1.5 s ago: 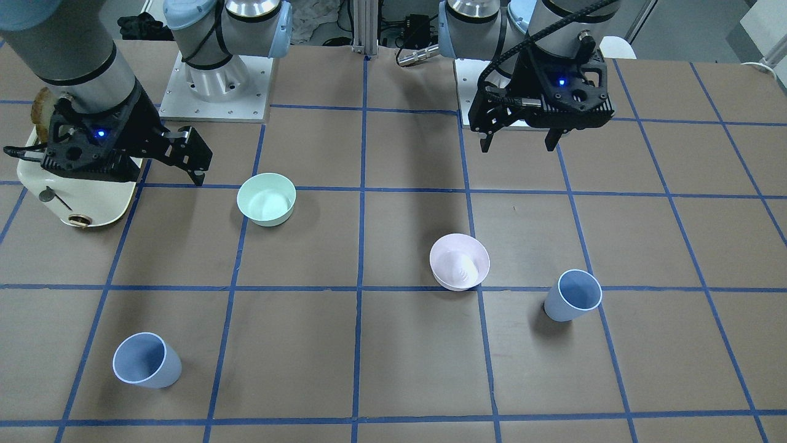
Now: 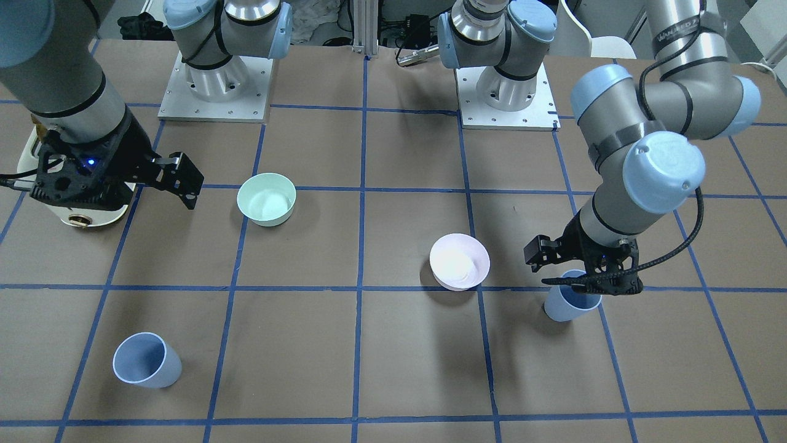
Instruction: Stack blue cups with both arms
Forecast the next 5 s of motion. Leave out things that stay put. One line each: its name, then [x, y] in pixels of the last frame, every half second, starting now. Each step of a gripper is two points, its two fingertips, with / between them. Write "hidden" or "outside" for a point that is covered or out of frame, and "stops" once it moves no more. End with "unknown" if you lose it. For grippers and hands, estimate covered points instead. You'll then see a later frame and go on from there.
blue cup: [573, 295] [569, 303] [566, 311] [495, 309] [428, 308] [395, 311] [362, 314] stops
blue cup: [146, 361] [146, 361] [146, 361] [146, 361] [144, 358] [141, 353] [137, 349] [196, 322] [262, 293] [328, 265] [344, 266]
robot's left gripper: [583, 266]/[534, 265] [573, 280]/[538, 281] [556, 292]/[554, 292] [488, 305]/[486, 305] [372, 286]/[370, 286] [344, 296]/[337, 297] [397, 272]/[350, 277] [475, 154]/[422, 155] [497, 130]/[440, 128] [536, 164]/[476, 165] [540, 166]/[479, 166]
robot's right gripper: [192, 204]/[134, 200] [162, 260]/[106, 253] [148, 313]/[92, 310] [137, 344]/[82, 343] [139, 353]/[89, 351] [121, 354]/[116, 354] [116, 350]/[113, 350] [147, 318]/[144, 318] [243, 278]/[240, 277] [307, 258]/[304, 258] [324, 260]/[321, 260]

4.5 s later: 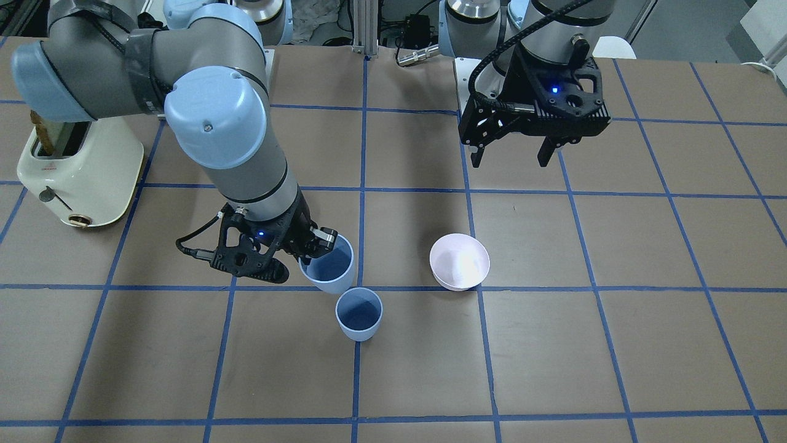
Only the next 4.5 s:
blue cup: [328, 265] [344, 266] [354, 274] [357, 286] [359, 293] [360, 299] stops
robot's right gripper: [307, 258]/[304, 258] [324, 260]/[321, 260] [337, 268]/[334, 268] [337, 279]/[335, 278] [333, 292]/[331, 291] [343, 308]/[315, 303] [325, 287]/[273, 275] [270, 245]/[213, 234] [216, 192]/[155, 185] [184, 167]/[120, 161]

